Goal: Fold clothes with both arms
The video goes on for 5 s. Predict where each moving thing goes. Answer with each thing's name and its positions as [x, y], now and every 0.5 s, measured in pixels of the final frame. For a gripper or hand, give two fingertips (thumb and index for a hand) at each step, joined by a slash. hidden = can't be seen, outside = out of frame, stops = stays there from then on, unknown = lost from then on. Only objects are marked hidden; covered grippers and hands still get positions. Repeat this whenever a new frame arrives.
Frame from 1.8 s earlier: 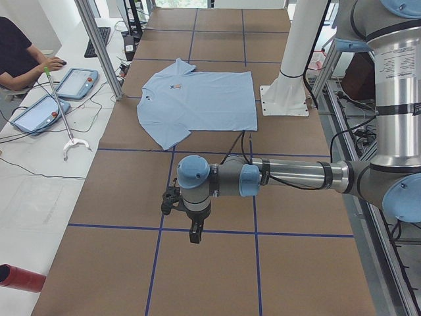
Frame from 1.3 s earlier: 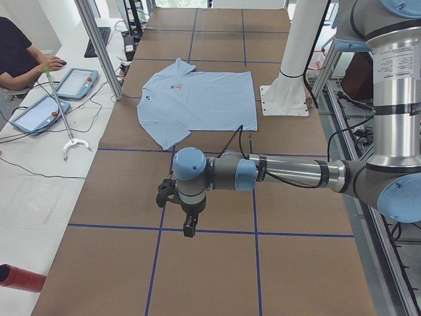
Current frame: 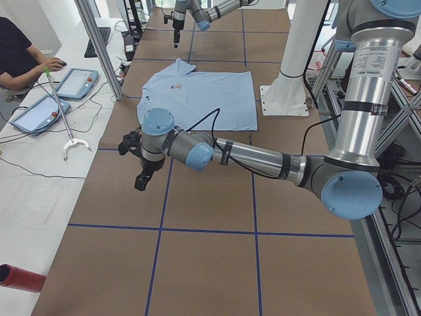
human hand on the right: [59, 68]/[66, 64] [59, 68]/[66, 64] [59, 68]/[67, 64] [59, 68]/[67, 63] [44, 56]/[50, 52] [20, 37]/[21, 32] [3, 24]/[1, 18] stops
robot's left gripper: [143, 188]/[156, 170] [140, 188]/[153, 170] [141, 188]/[153, 170] [141, 191]/[154, 172] [144, 188]/[156, 170] [144, 187]/[157, 168] [144, 186]/[156, 167] [143, 185]/[155, 167] [142, 183]/[153, 165] stops
robot's right gripper: [177, 49]/[176, 44] [180, 61]/[179, 56] [181, 63]/[181, 59] [180, 62]/[180, 60] [178, 61]/[178, 61] [181, 74]/[181, 74] [174, 85]/[174, 83] [168, 81]/[169, 74] [162, 78]/[164, 69] [156, 79]/[158, 70] [155, 75]/[155, 71]

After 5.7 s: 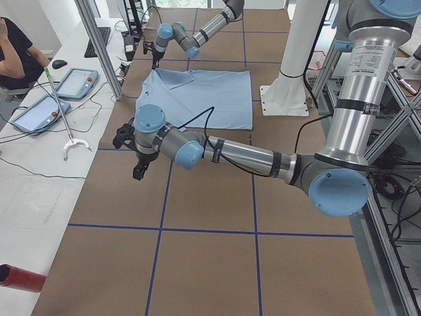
human hand on the right: [1, 24]/[0, 19] [2, 23]/[0, 18] [5, 24]/[4, 19] [14, 31]/[16, 25] [21, 35]/[25, 29] outside outside outside outside outside outside
robot's left gripper: [141, 176]/[152, 158] [139, 171]/[150, 152] [140, 149]/[148, 133] [150, 139]/[154, 125] [150, 143]/[153, 130] [154, 143]/[157, 131] [155, 144]/[158, 133] [155, 145]/[158, 135] [155, 145]/[158, 136] [156, 143]/[157, 139] [157, 141]/[157, 141]
robot's right gripper: [154, 69]/[154, 69] [152, 68]/[152, 66] [156, 59]/[156, 52] [173, 45]/[174, 38] stops

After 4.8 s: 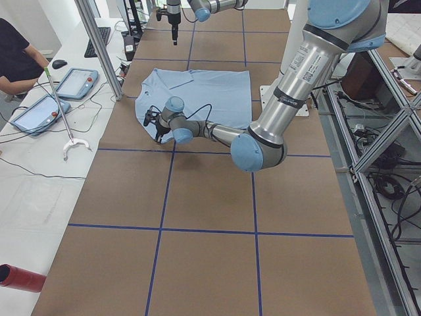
robot's left gripper: [157, 141]/[157, 140] [155, 142]/[155, 142] [150, 145]/[150, 144] [153, 136]/[153, 136] [168, 112]/[168, 112] [162, 106]/[162, 106] [160, 102]/[160, 102] [157, 102]/[158, 102] [157, 109]/[157, 98] [168, 116]/[170, 103] [188, 117]/[190, 104]
robot's right gripper: [176, 45]/[177, 38] [176, 45]/[177, 38] [176, 46]/[177, 38] [176, 46]/[177, 39] [177, 46]/[177, 39] [177, 46]/[178, 39] [177, 46]/[178, 39] [177, 47]/[177, 40] [177, 47]/[178, 40] [188, 51]/[189, 44] [212, 54]/[213, 48]

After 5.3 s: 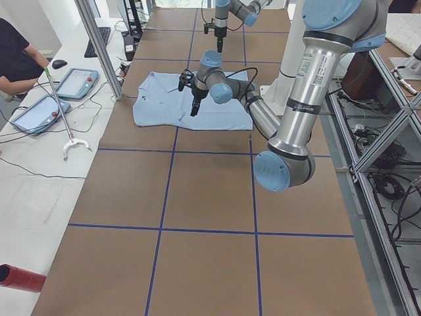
robot's left gripper: [193, 115]/[195, 102] [194, 112]/[197, 98] [194, 111]/[197, 98] [194, 111]/[197, 98] [194, 111]/[197, 97] [194, 111]/[197, 97] [202, 114]/[203, 100] [231, 122]/[228, 110] [246, 129]/[242, 118] [253, 131]/[249, 121] [253, 132]/[249, 123]
robot's right gripper: [222, 60]/[222, 54] [236, 70]/[236, 63] [242, 74]/[242, 66] [244, 76]/[244, 69] [245, 77]/[245, 72] [245, 74]/[245, 74] [245, 72]/[245, 72] [244, 69]/[244, 69] [241, 68]/[241, 68] stops

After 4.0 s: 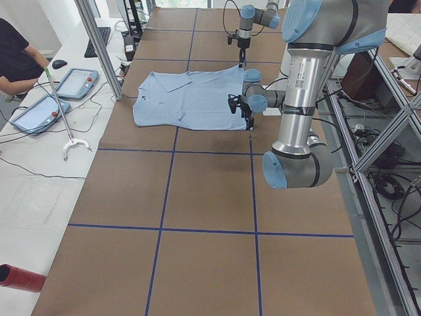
light blue t-shirt: [194, 99] [194, 99] [194, 99] [194, 99] [194, 99] [201, 98] [210, 97] [212, 96] [208, 97] [204, 97] [200, 98]
human hand on the right: outside outside outside outside [43, 70]/[48, 68] [48, 69]/[54, 66] [54, 67]/[62, 63] [58, 66]/[66, 62] stops
robot's left gripper: [246, 129]/[242, 118] [253, 131]/[249, 121] [253, 132]/[249, 123] [252, 131]/[250, 126] [251, 128]/[251, 127] [252, 122]/[252, 122] [264, 110]/[264, 110] [277, 103]/[277, 102] [268, 102]/[268, 101] [239, 99]/[239, 98] [209, 103]/[208, 103]
robot's right gripper: [241, 68]/[241, 68] [240, 67]/[240, 67] [240, 67]/[240, 67] [240, 67]/[240, 66] [240, 66]/[240, 66] [242, 66]/[242, 66] [254, 60]/[254, 60] [268, 53]/[267, 53] [252, 53]/[252, 53] [223, 54]/[223, 54] [196, 56]/[196, 56]

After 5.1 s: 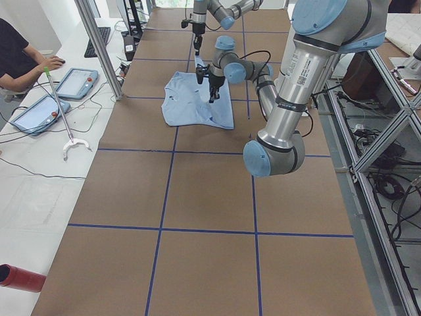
robot's left gripper: [201, 105]/[201, 105] [180, 114]/[180, 114] [172, 116]/[172, 116] [169, 119]/[169, 118] [169, 117]/[169, 117] [169, 120]/[169, 114] [172, 114]/[170, 102] [176, 110]/[175, 97] stops
robot's right gripper: [191, 57]/[191, 56] [179, 58]/[179, 58] [176, 61]/[176, 61] [175, 62]/[176, 62] [176, 63]/[176, 63] [175, 65]/[177, 61] [185, 66]/[188, 60] [207, 71]/[209, 65] [213, 73]/[214, 67] [214, 74]/[216, 67] [215, 73]/[216, 72]

